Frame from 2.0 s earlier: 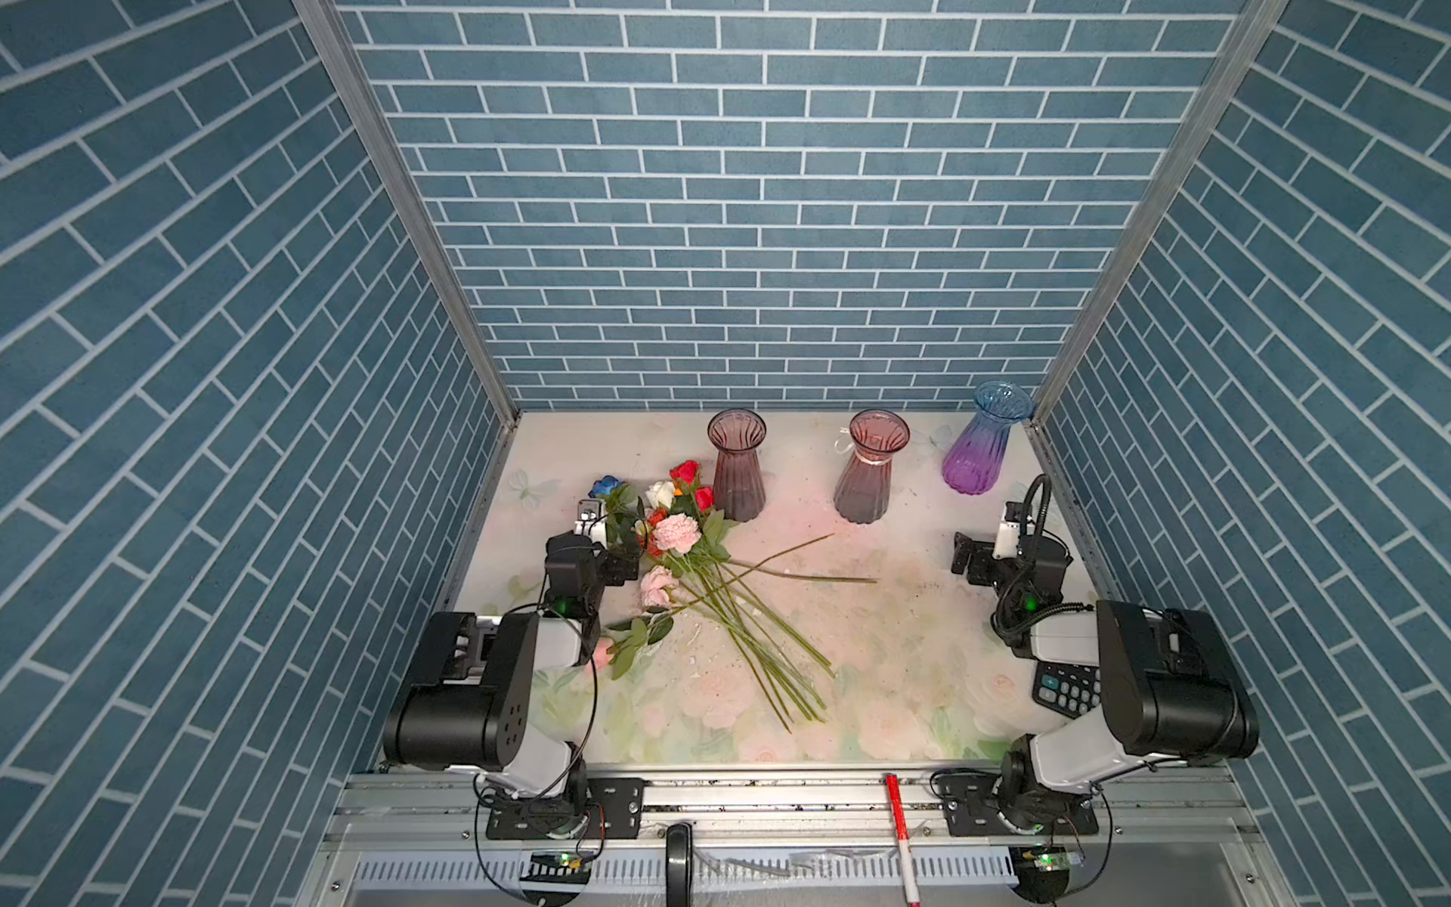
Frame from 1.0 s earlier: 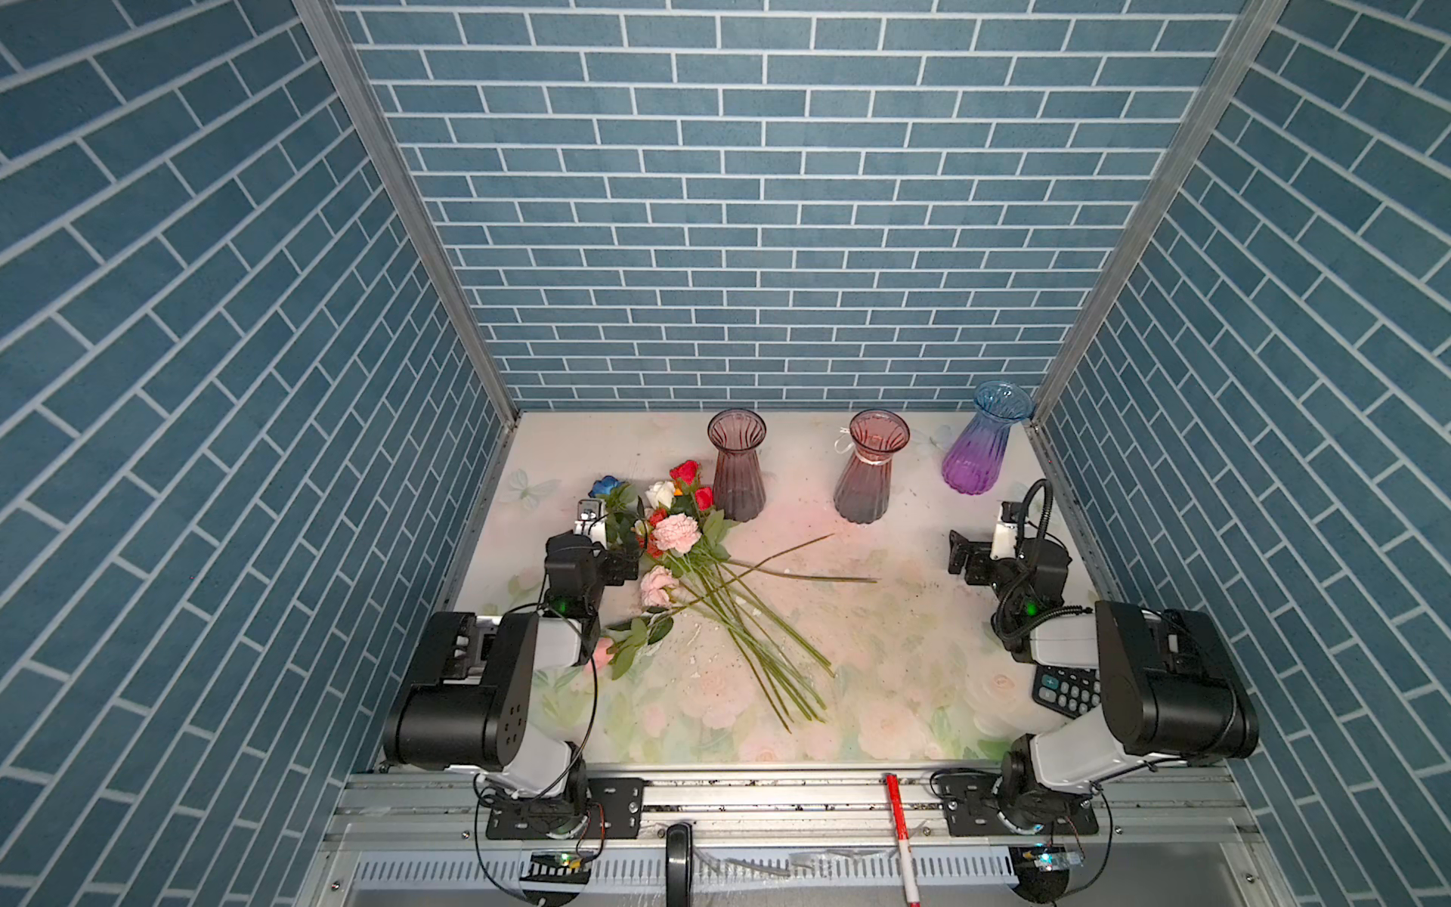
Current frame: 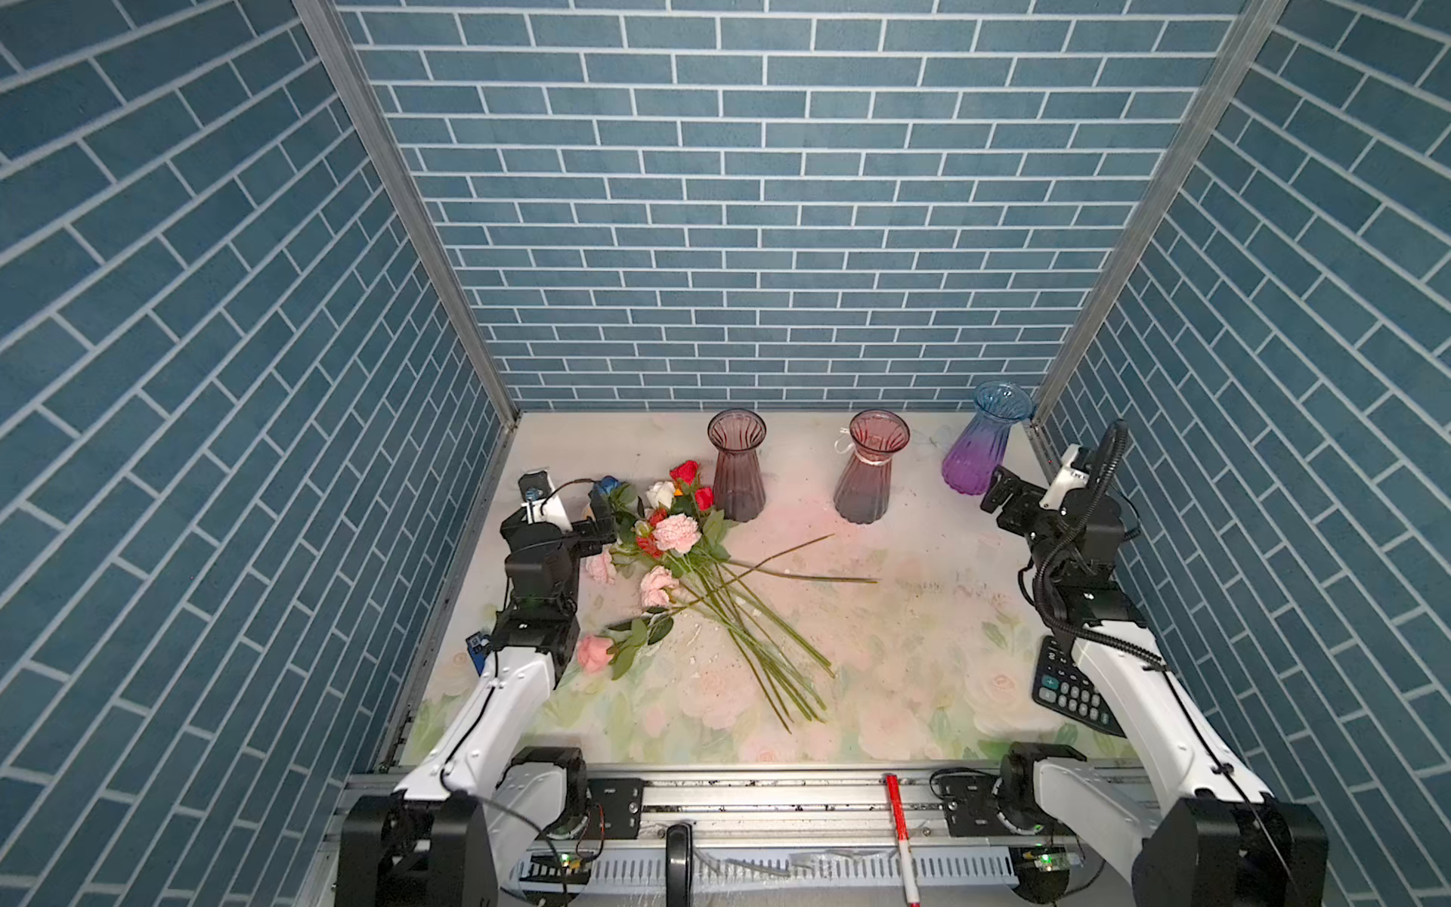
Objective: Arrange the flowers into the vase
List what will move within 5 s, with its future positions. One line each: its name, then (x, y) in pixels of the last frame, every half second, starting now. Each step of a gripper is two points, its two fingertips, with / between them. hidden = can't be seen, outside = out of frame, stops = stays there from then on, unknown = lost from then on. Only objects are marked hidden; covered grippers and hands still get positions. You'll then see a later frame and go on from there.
blue-purple glass vase: (984, 440) (984, 440) (984, 440) (984, 440) (979, 452) (963, 498) (896, 561) (887, 574) (878, 588) stops
robot's left gripper: (534, 502)/(596, 491) (646, 511)/(700, 519) (679, 573)/(721, 570) (676, 559)/(717, 566) (677, 568)/(718, 567) (675, 563)/(716, 563) (670, 586)/(710, 578) (670, 588)/(709, 579) (669, 593)/(707, 581) (663, 602)/(700, 588) (663, 608)/(698, 594)
robot's right gripper: (998, 469)/(1054, 491) (971, 472)/(1012, 508) (1023, 390)/(1053, 416) (1010, 401)/(1031, 422) (1004, 423)/(1008, 428) (1002, 488)/(1006, 492) (924, 564)/(929, 566) (902, 572)/(906, 574) (912, 587)/(916, 589) (900, 583)/(905, 586) (887, 548)/(914, 563)

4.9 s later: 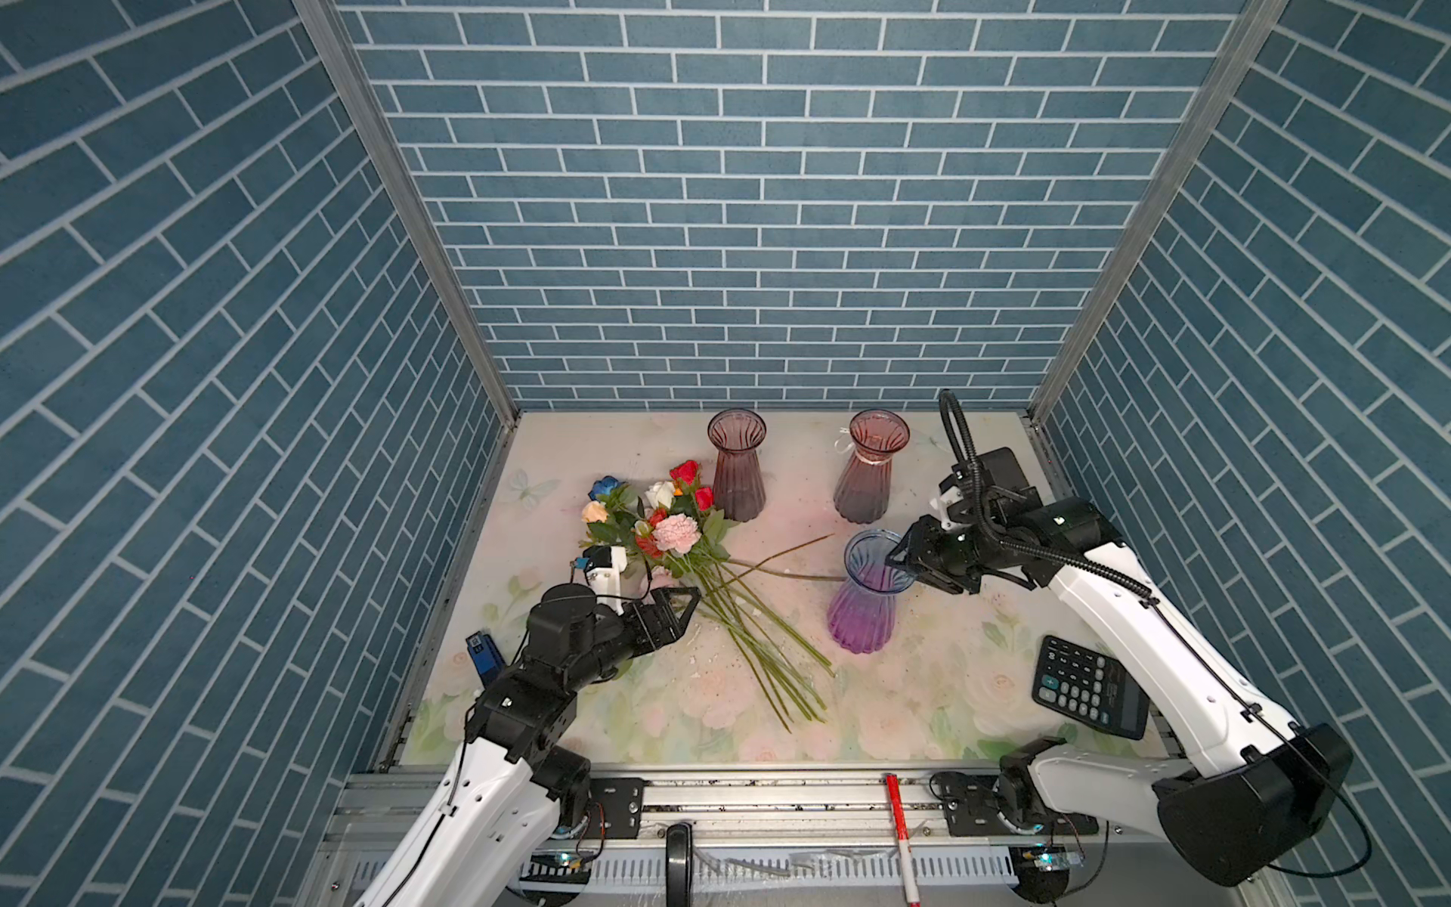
pink flower with two blooms and a bud: (707, 592) (707, 592) (707, 592) (707, 592) (707, 592) (707, 592) (706, 577) (699, 539) (712, 496) (805, 461) (852, 468)
robot's left gripper: (661, 608)/(699, 593) (669, 609)/(702, 595) (661, 611)/(699, 593) (672, 608)/(711, 590) (694, 595)/(713, 583) (699, 599)/(711, 591) (704, 575)/(706, 574) (689, 545)/(690, 544) (701, 483)/(703, 482) (812, 472)/(813, 472) (857, 493)/(859, 493)
robot's right gripper: (887, 561)/(908, 572) (969, 537)/(996, 558) (953, 619)/(975, 646) (934, 611)/(952, 637) (933, 599)/(946, 624) (933, 592)/(942, 615) (933, 592)/(942, 616) (935, 595)/(944, 618) (955, 580)/(966, 599) (969, 484)/(979, 484) (879, 526)/(881, 521)

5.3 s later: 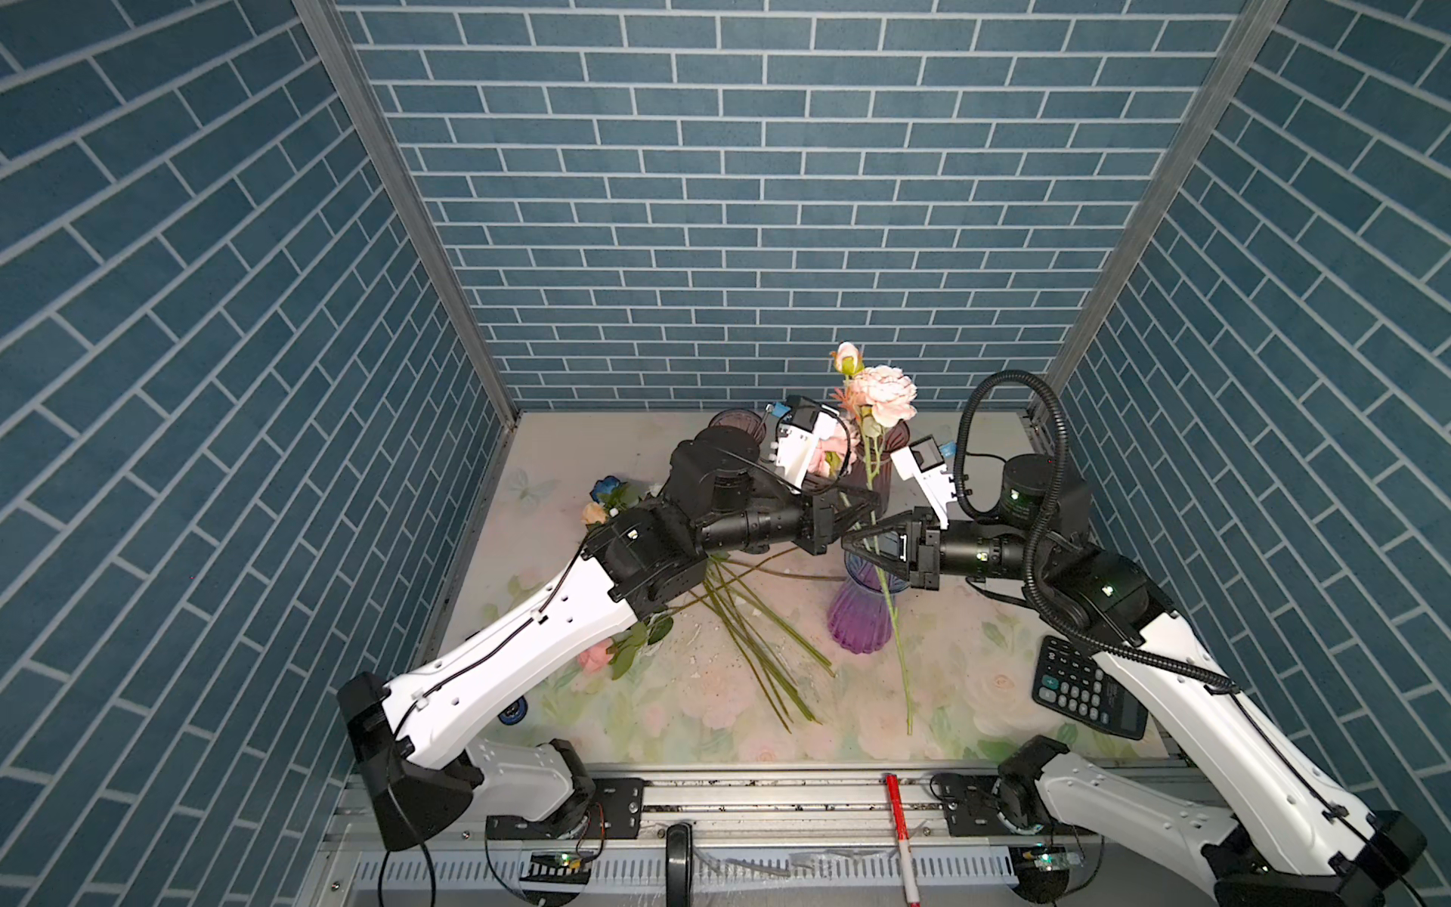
pink flower with two blooms and a bud: (873, 478) (893, 438) (910, 405) (917, 398) (899, 453) (893, 493) (902, 495) (897, 503) (906, 502) (898, 495) (877, 490)
robot's left gripper: (876, 498)/(878, 498) (778, 438)/(816, 445) (686, 442)/(737, 445) (702, 444)/(753, 446) (710, 441)/(760, 436) (720, 436)/(767, 422) (713, 452)/(761, 439) (737, 473)/(779, 464) (714, 496)/(760, 485) (706, 537)/(751, 524) (691, 544)/(742, 528)
robot's right gripper: (843, 541)/(845, 540) (875, 476)/(876, 476) (871, 441)/(872, 440) (880, 430)/(882, 429) (851, 482)/(865, 469) (875, 498)/(909, 468) (882, 484)/(922, 452) (886, 488)/(937, 476) (964, 491)/(1031, 506) (930, 443)/(989, 456) (916, 466)/(957, 470)

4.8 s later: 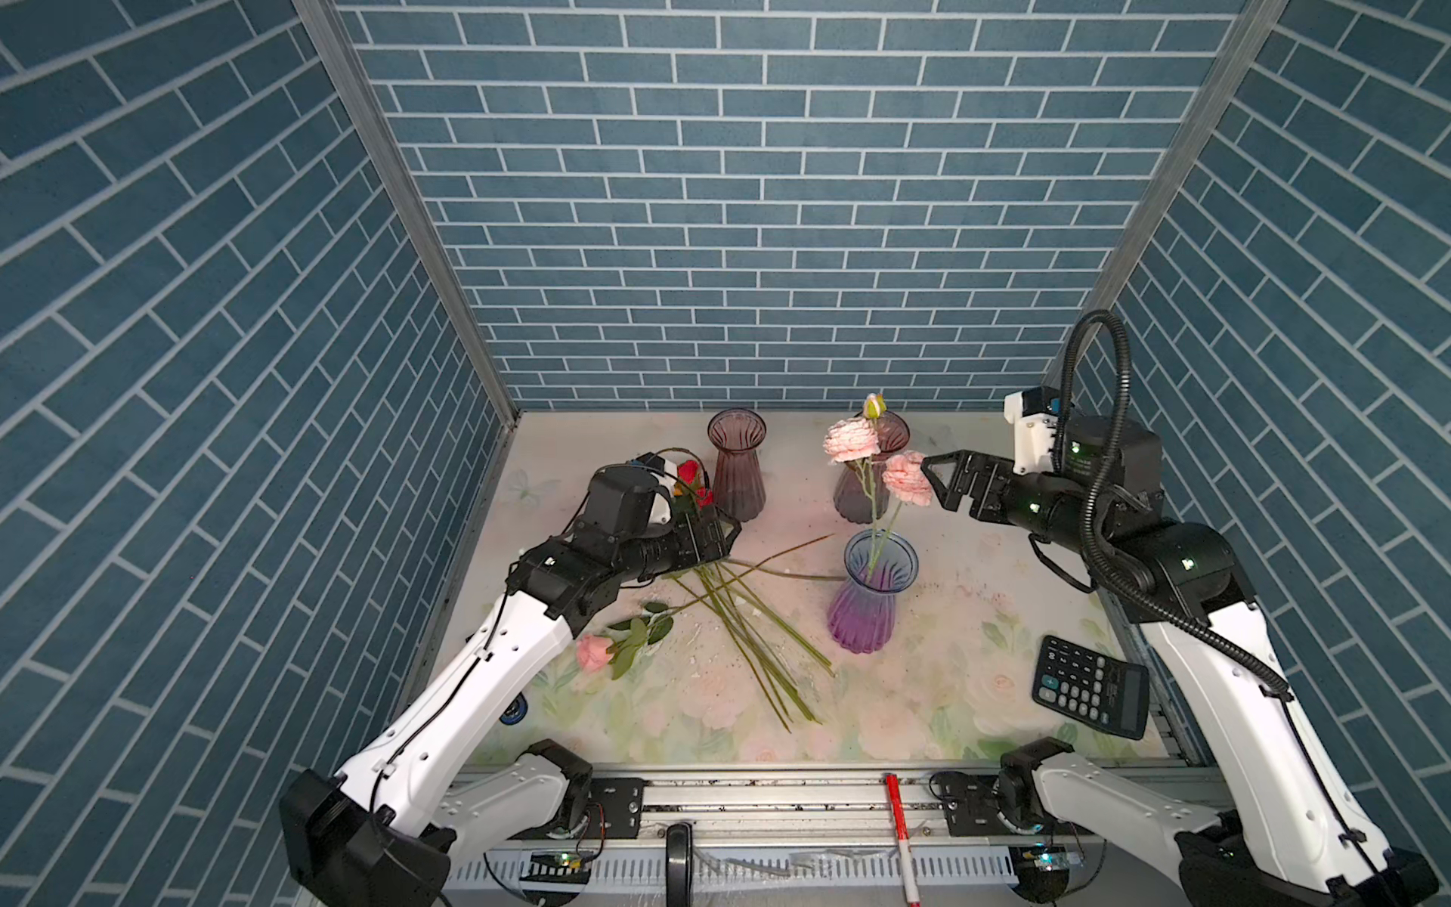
blue rose: (673, 571) (673, 571) (673, 571) (673, 534) (672, 496) (689, 388) (820, 374) (860, 384) (863, 385) (868, 378) (868, 374)
robot's left gripper: (689, 541)/(739, 526) (695, 549)/(723, 536) (702, 569)/(715, 560) (699, 585)/(712, 577) (706, 565)/(707, 564) (738, 446)/(739, 446) (863, 491)/(864, 491) (875, 505)/(876, 505) stops
robot's right gripper: (926, 463)/(979, 472) (912, 469)/(952, 469) (913, 466)/(953, 466) (917, 465)/(959, 465) (977, 447)/(1040, 441) (886, 447)/(911, 431) (881, 409)/(881, 406) (863, 421)/(863, 419) (852, 431)/(852, 429) (861, 446)/(862, 441) (861, 446)/(860, 440)

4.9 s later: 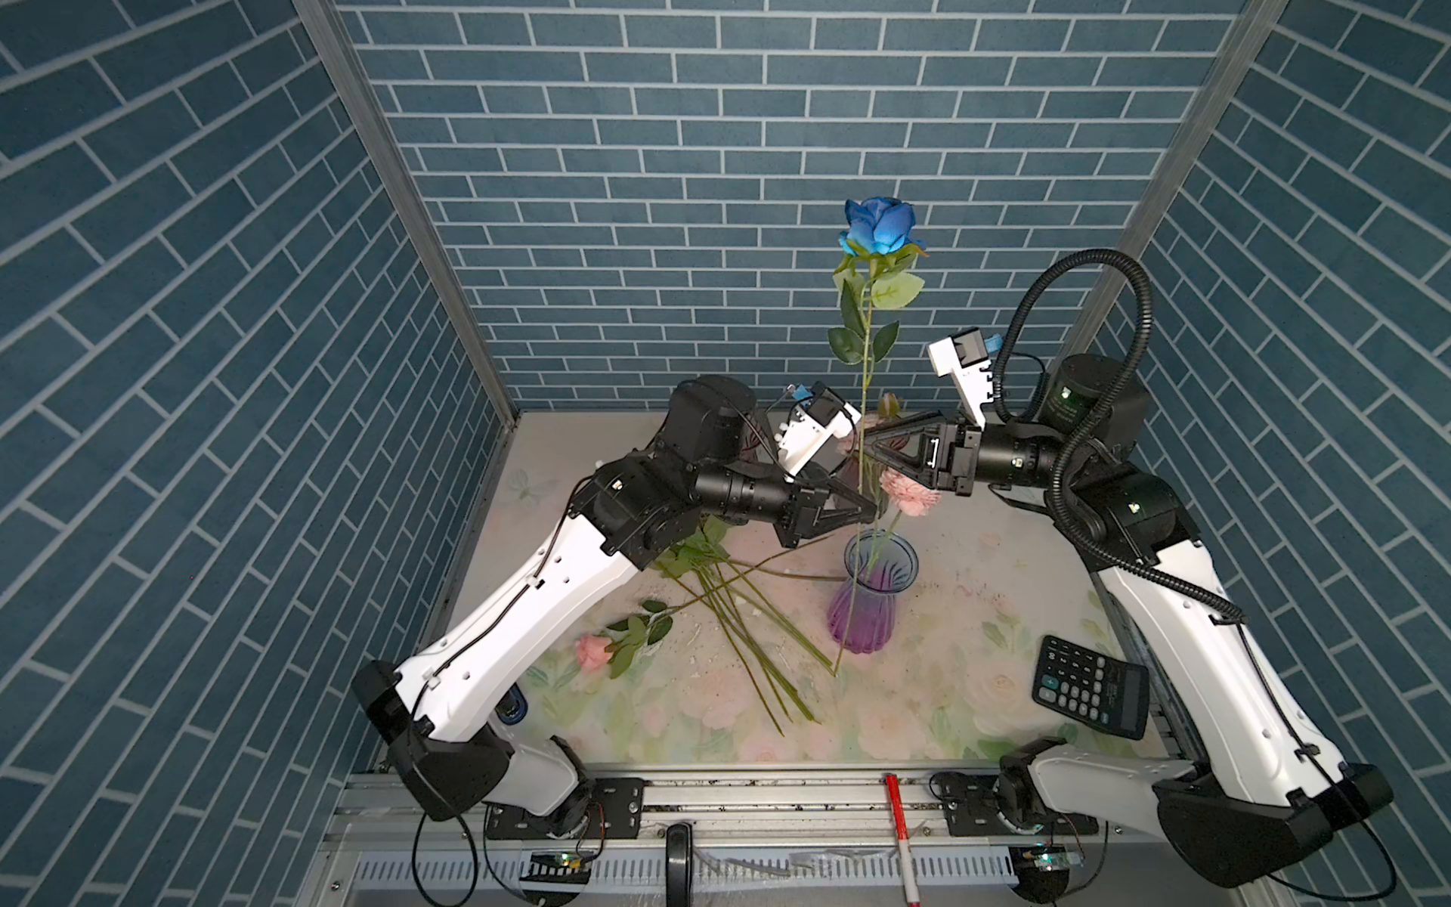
blue rose: (868, 374) (868, 374) (864, 390) (848, 397) (866, 392) (919, 366) (933, 375) (936, 393) (919, 401) (873, 430) (846, 453)
robot's left gripper: (872, 508)/(872, 509) (871, 510)/(872, 511) (868, 511)/(868, 512) (868, 512)/(869, 513) (872, 516)/(873, 517) (828, 492)/(858, 514) (767, 463)/(802, 473) stops
robot's right gripper: (862, 444)/(861, 438) (863, 449)/(861, 442) (881, 450)/(876, 441) (859, 454)/(857, 449) (853, 453)/(853, 453) (879, 438)/(880, 438) (943, 385)/(944, 385) (912, 422)/(913, 421) (905, 463)/(906, 461) (871, 484)/(882, 469) (878, 498)/(908, 465)

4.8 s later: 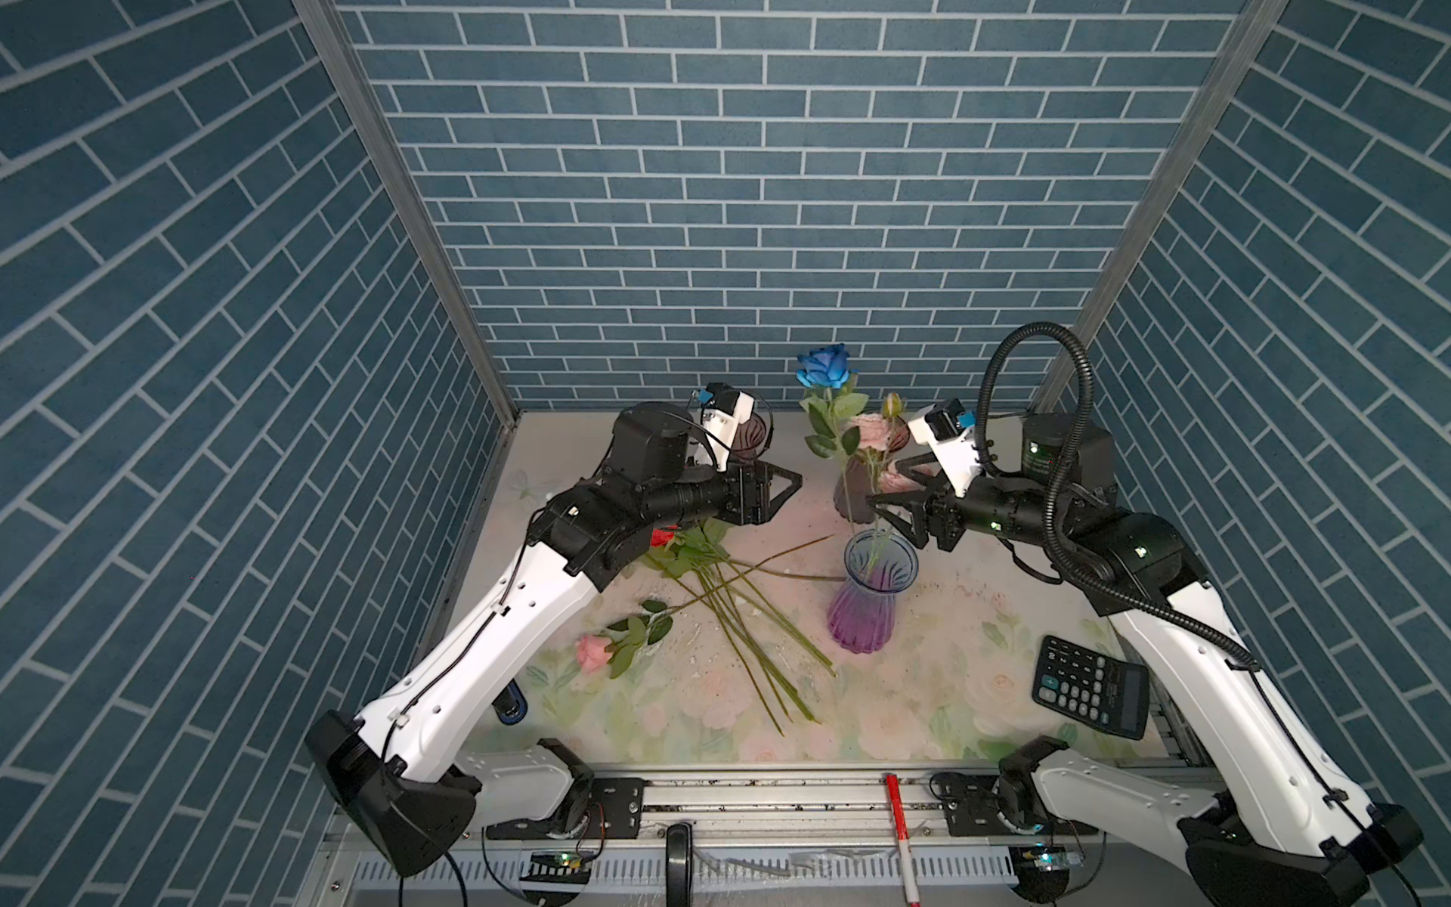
robot's left gripper: (764, 473)/(799, 479) (763, 477)/(797, 484) (722, 540)/(758, 539) (714, 576)/(736, 572) (721, 566)/(734, 561) (718, 558)/(729, 554) (727, 555)/(728, 554) (723, 556)/(734, 551) (723, 542)/(726, 541) (716, 502)/(724, 498) (725, 558)/(736, 544)
robot's right gripper: (868, 500)/(896, 468) (897, 482)/(934, 453) (981, 461)/(1030, 457) (974, 496)/(1011, 506) (965, 489)/(998, 495) (964, 491)/(997, 496) (963, 492)/(997, 496) (964, 492)/(997, 496) (965, 495)/(999, 499) (974, 472)/(1008, 473) (965, 482)/(997, 483)

